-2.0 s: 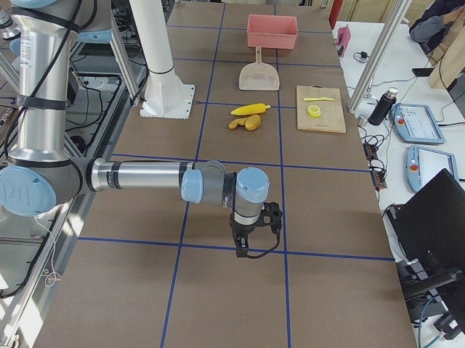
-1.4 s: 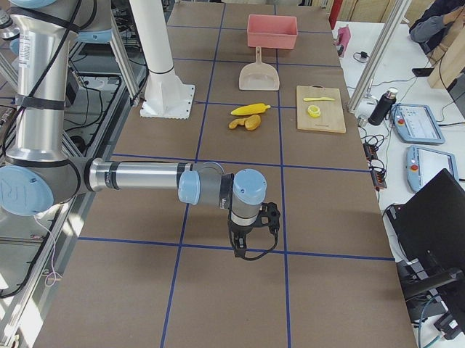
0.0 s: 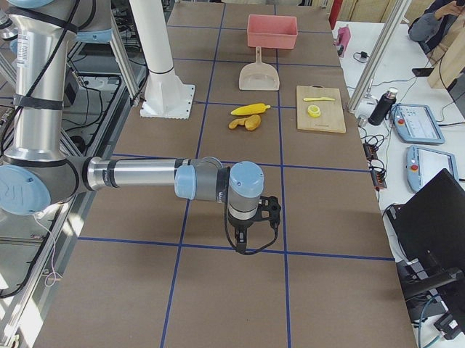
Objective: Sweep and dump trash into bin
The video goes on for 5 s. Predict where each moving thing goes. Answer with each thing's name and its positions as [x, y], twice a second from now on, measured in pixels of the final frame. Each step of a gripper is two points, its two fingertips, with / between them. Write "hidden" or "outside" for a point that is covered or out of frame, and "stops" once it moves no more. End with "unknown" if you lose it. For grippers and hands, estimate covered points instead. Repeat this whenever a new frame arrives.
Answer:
robot's left gripper: outside/[256, 2] outside/[257, 2] outside/[265, 1] [270, 8]/[265, 14] [261, 19]/[252, 24] [253, 31]/[241, 35] [261, 47]/[247, 50] [261, 53]/[247, 55] [264, 53]/[250, 54] [269, 55]/[255, 56] [267, 58]/[255, 59]
robot's right gripper: [239, 221]/[240, 246] [235, 219]/[235, 244] [224, 211]/[223, 236] [221, 186]/[218, 209] [210, 177]/[207, 197] [201, 181]/[198, 200] [202, 185]/[200, 202] [204, 189]/[202, 203] [205, 188]/[204, 200] [205, 191]/[204, 199] [208, 188]/[208, 193]

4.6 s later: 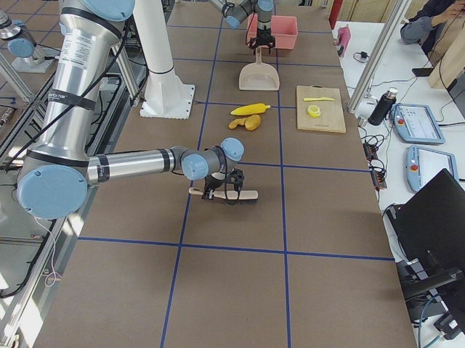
beige hand brush: [226, 195] [235, 190] [244, 185] [251, 180] [254, 174] [252, 166] [247, 157] [242, 147] [240, 137] [241, 130] [240, 129]
beige dustpan: [259, 75] [261, 73] [263, 72] [263, 73] [262, 76] [258, 81] [252, 85] [247, 90] stops
robot's left gripper: [269, 56]/[255, 57] [266, 58]/[254, 59] [259, 59]/[259, 59] [261, 55]/[261, 55] [261, 56]/[261, 56] [253, 68]/[252, 68] [250, 71]/[249, 71] stops
robot's right gripper: [205, 192]/[204, 198] [211, 186]/[210, 192] [221, 182]/[220, 187] [232, 179]/[231, 184] [235, 171]/[234, 177] [229, 157]/[228, 163] [224, 148]/[223, 154] [218, 143]/[217, 149] [214, 134]/[214, 140] [220, 123]/[220, 129] [223, 116]/[222, 121]

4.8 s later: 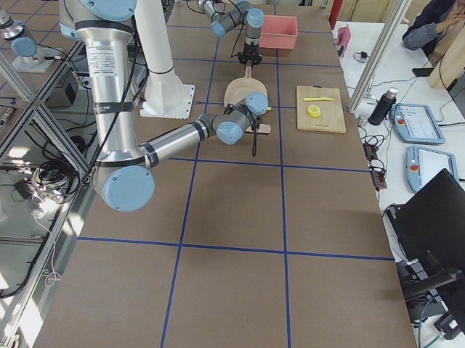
beige hand brush: [242, 128] [238, 130] [233, 131] [232, 127] [233, 120] [234, 113] [233, 107] [232, 101] [232, 97] [237, 99] [247, 105]
yellow toy corn cob: [251, 110] [251, 110] [251, 110] [251, 109] [251, 106] [251, 103] [252, 100] [253, 96] [254, 94] stops
orange-brown toy potato: hidden hidden [254, 121] [256, 119] [259, 116] [263, 112] [264, 110] stops
robot's right gripper: [222, 120]/[221, 125] [225, 120]/[224, 125] [218, 125]/[218, 130] [209, 129]/[209, 134] [211, 121]/[211, 126] [216, 112]/[216, 116] [217, 103]/[217, 107] [216, 95]/[216, 100] [214, 93]/[214, 97] [219, 93]/[218, 98] [232, 100]/[232, 106]

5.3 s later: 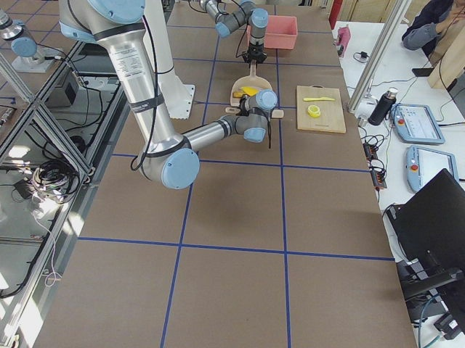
beige hand brush: [256, 112] [260, 117] [254, 116] [248, 113] [243, 107] [241, 102] [246, 103] [251, 104] [255, 105] stops
beige dustpan: [251, 89] [254, 89] [256, 90] [257, 90] [258, 90] [260, 90] [261, 90] [263, 89] stops
yellow toy corn cob: [256, 93] [259, 93] [261, 94] [262, 95] [264, 95] [266, 95] [268, 95] [270, 94] [273, 94] stops
orange-brown toy potato: hidden hidden hidden hidden hidden [261, 96] hidden hidden hidden [272, 102] [273, 101]
robot's right gripper: [239, 111]/[239, 116] [242, 116]/[242, 121] [237, 116]/[238, 120] [232, 111]/[232, 116] [226, 105]/[226, 110] [224, 99]/[224, 104] [223, 97]/[223, 102] [233, 100]/[233, 104] [239, 101]/[238, 105] [240, 103]/[239, 108] [240, 104]/[239, 109]

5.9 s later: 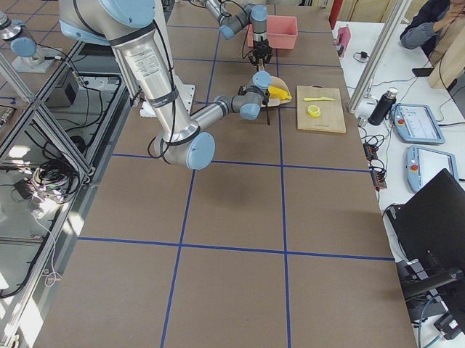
beige hand brush: [254, 101] [250, 98] [246, 95] [241, 93] [243, 94] [245, 96] [250, 99] [261, 107] [271, 115] [271, 117] [271, 120]
orange-brown toy potato: [273, 98] [274, 98] [274, 98] [275, 99] [275, 104] [276, 109] [277, 114] [278, 118] [279, 122] hidden hidden
robot's right gripper: [237, 103]/[237, 107] [236, 97]/[236, 102] [228, 96]/[229, 100] [225, 95]/[226, 99] [226, 95]/[226, 99] [227, 95]/[227, 99] [230, 98]/[230, 102] [239, 101]/[239, 106] [250, 116]/[250, 121] [246, 125]/[247, 130] [249, 125]/[250, 129]

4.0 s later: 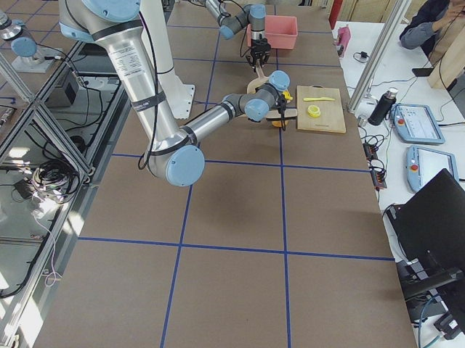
beige hand brush: [271, 115] [271, 117] [271, 119] [270, 122] [267, 123] [264, 121] [259, 115] [254, 109] [251, 105] [257, 104] [261, 103]
yellow toy corn cob: [275, 92] [275, 92] [275, 92] [275, 92] [277, 94] [279, 96] [281, 99] [281, 99] [281, 98] [284, 96] [285, 94]
orange-brown toy potato: [279, 122] hidden hidden hidden hidden hidden hidden hidden [271, 92] [275, 94] [279, 92]
robot's right gripper: [250, 115]/[250, 120] [247, 124]/[247, 129] [249, 125]/[250, 130] [251, 123]/[252, 128] [249, 127]/[250, 131] [244, 120]/[245, 125] [239, 112]/[239, 116] [234, 107]/[235, 111] [235, 106]/[236, 110] [241, 105]/[242, 110] [243, 105]/[244, 109]

